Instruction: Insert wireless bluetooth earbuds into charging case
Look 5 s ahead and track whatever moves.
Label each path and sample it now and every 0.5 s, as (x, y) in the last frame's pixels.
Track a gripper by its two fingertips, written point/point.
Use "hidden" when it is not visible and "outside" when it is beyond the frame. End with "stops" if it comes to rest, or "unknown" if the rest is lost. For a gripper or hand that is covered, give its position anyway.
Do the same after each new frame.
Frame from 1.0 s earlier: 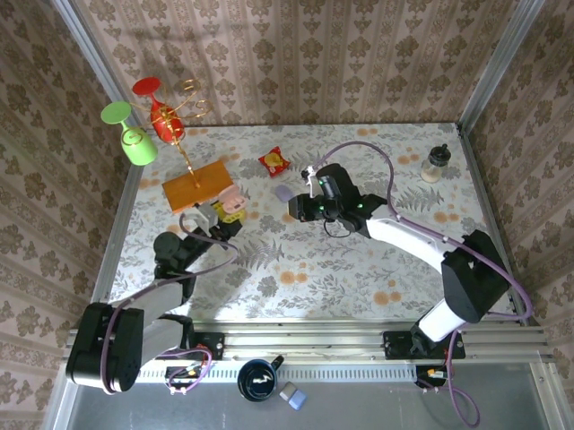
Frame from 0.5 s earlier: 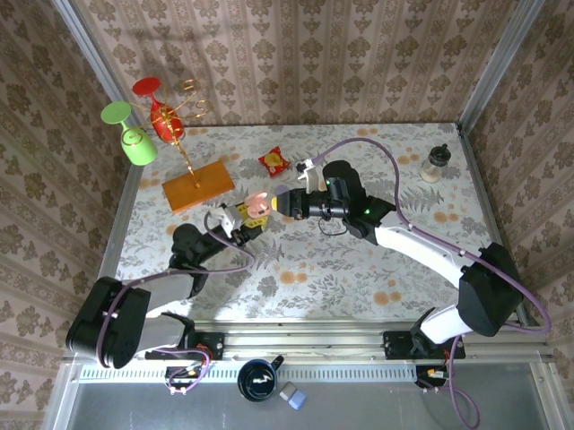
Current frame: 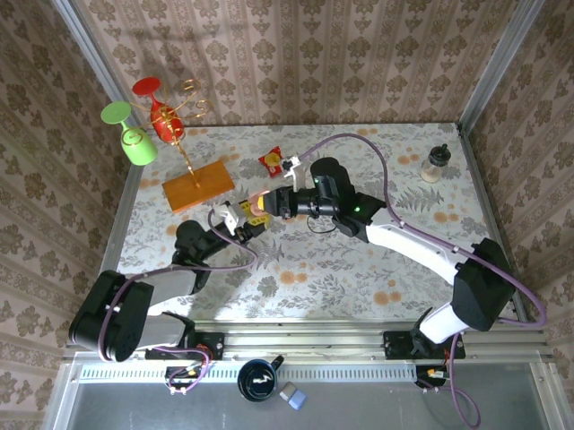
pink earbud charging case: (258, 204) (257, 202) (255, 201) (254, 201) (253, 203) (252, 205) (252, 208) (251, 211) (255, 208) (268, 202) (278, 201)
robot's left gripper: (264, 205)/(269, 213) (263, 204)/(269, 212) (260, 201)/(267, 209) (259, 201)/(266, 208) (259, 200)/(265, 207) (255, 204)/(262, 212) (255, 208)/(261, 216) (252, 207)/(258, 215) (255, 206)/(261, 214) (271, 200)/(276, 209) (282, 198)/(287, 207)
robot's right gripper: (257, 201)/(261, 200) (253, 203)/(257, 202) (251, 203)/(255, 202) (249, 200)/(256, 199) (251, 200)/(260, 198) (259, 199)/(269, 196) (244, 189)/(255, 185) (247, 201)/(258, 197) (271, 198)/(283, 195) (278, 201)/(286, 204) (281, 198)/(285, 202)

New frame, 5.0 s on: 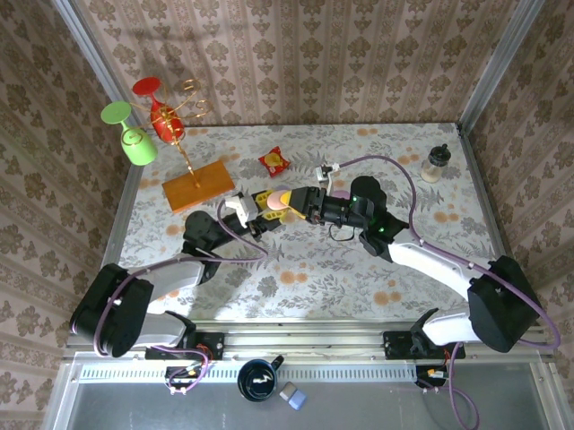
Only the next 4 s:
pink earbud charging case: (278, 201) (283, 201) (311, 211) (314, 231) stops
robot's left gripper: (282, 198)/(287, 207) (278, 191)/(290, 215) (268, 210)/(283, 242) (261, 226)/(278, 254) (259, 225)/(277, 252) (203, 197)/(235, 210) (174, 213)/(206, 216) (175, 207)/(206, 208) (176, 200)/(207, 201)
robot's right gripper: (281, 198)/(285, 202) (289, 199)/(291, 202) (315, 209)/(318, 213) (317, 227)/(320, 231) (319, 223)/(330, 232) (359, 191)/(387, 195) (394, 200)/(424, 203) (385, 197)/(416, 197) (385, 197)/(416, 197)

